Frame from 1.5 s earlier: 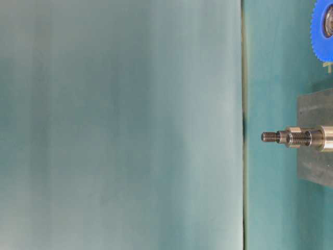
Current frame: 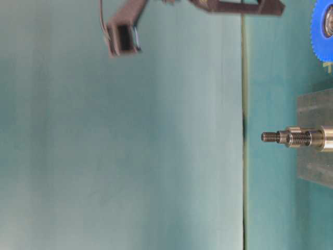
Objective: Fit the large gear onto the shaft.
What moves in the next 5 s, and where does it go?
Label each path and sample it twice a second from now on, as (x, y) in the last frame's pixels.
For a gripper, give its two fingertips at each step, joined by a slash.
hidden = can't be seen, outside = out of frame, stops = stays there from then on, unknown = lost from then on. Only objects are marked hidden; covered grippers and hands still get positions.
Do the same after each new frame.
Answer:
large blue gear: (330, 25) (330, 25) (330, 25) (330, 25) (328, 26) (317, 42) (292, 78) (267, 115) (255, 135) (261, 135) (266, 136)
robot's right gripper: (282, 10)/(280, 11) (311, 25)/(286, 29) outside/(308, 23) outside/(315, 28) outside/(324, 17) (305, 42)/(291, 42) (239, 104)/(232, 98) (242, 137)/(236, 127) (249, 139)/(243, 129) (255, 138)/(248, 128) (255, 137)/(248, 127)

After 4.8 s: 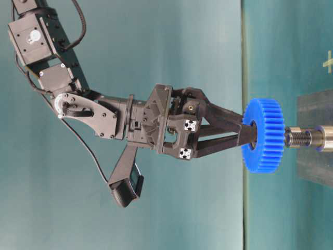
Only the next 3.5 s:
large blue gear: (264, 135) (269, 136) (275, 137) (278, 137) stops
robot's right gripper: (255, 137)/(248, 127) (260, 139)/(249, 124) (247, 154)/(238, 137) (268, 162)/(255, 145) (272, 166)/(258, 148) (269, 162)/(255, 145) (278, 158)/(261, 142) (226, 165)/(217, 148)

